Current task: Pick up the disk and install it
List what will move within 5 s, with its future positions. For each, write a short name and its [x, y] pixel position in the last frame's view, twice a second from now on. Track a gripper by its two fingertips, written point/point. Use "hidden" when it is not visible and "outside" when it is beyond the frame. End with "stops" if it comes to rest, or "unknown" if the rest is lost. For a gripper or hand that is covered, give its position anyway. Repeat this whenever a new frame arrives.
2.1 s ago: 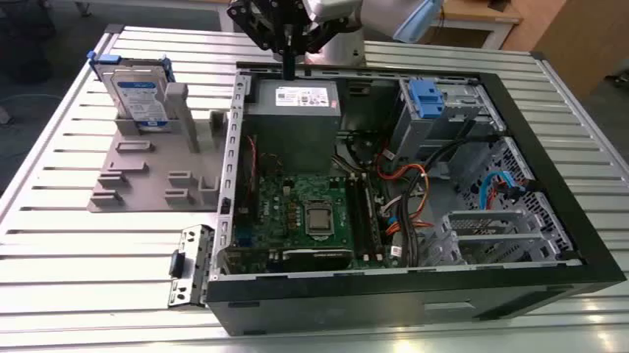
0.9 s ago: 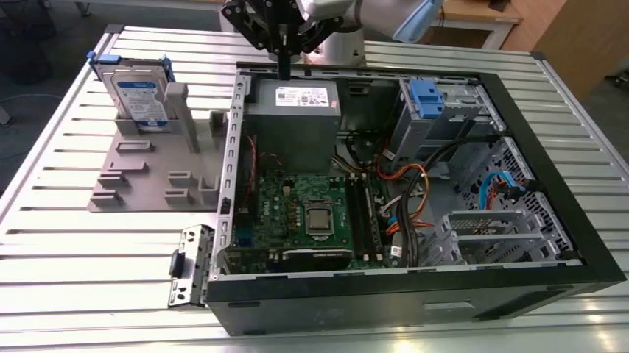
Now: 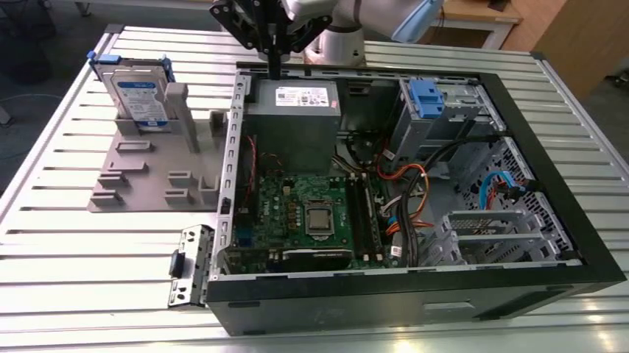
gripper: [279, 78]/[279, 78] [273, 78]/[273, 78] [269, 77]/[268, 77] [264, 77]/[264, 77] [259, 77]/[259, 77] [255, 77]/[255, 77] [250, 77]/[250, 77] [245, 77]/[245, 77] [241, 77]/[241, 77] [235, 77]/[235, 77] [230, 77]/[230, 77]

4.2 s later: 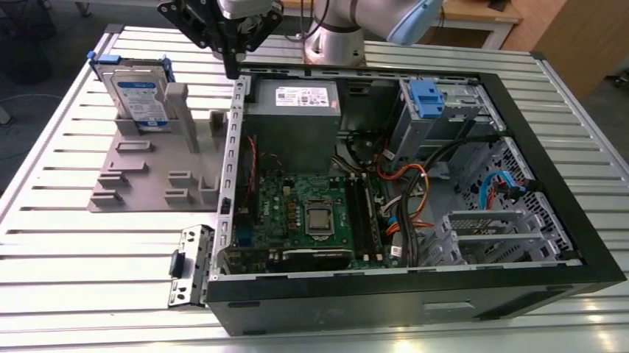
gripper: [239, 77]/[238, 77] [233, 77]/[233, 77] [228, 77]/[228, 77] [223, 77]/[223, 77] [217, 77]/[217, 77] [212, 77]/[211, 77] [207, 78]/[207, 78] [201, 78]/[201, 78] [195, 78]/[194, 78] [188, 78]/[188, 78] [182, 78]/[182, 78]

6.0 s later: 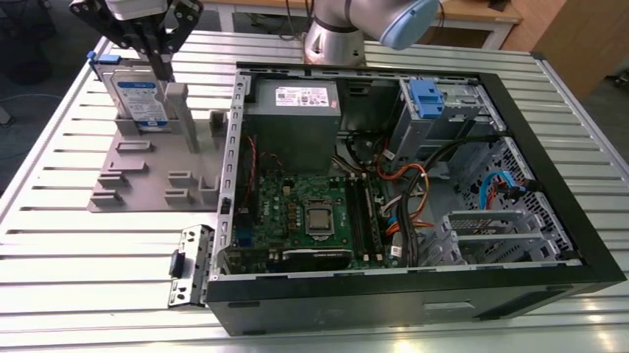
gripper: [171, 78]/[171, 78] [166, 78]/[165, 78] [161, 78]/[160, 78] [156, 79]/[156, 79] [149, 79]/[149, 79] [145, 82]/[144, 81] [138, 82]/[137, 82] [130, 78]/[130, 78] [124, 73]/[124, 73] [114, 71]/[114, 71] [109, 70]/[109, 70]

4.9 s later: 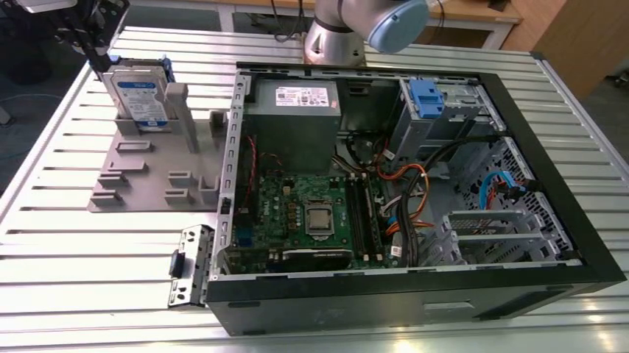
gripper: [110, 70]/[110, 70] [105, 70]/[105, 70] [100, 70]/[100, 70] [98, 68]/[97, 68] [100, 61]/[100, 61] [107, 62]/[107, 62] [116, 65]/[116, 65] [122, 65]/[122, 65] stops

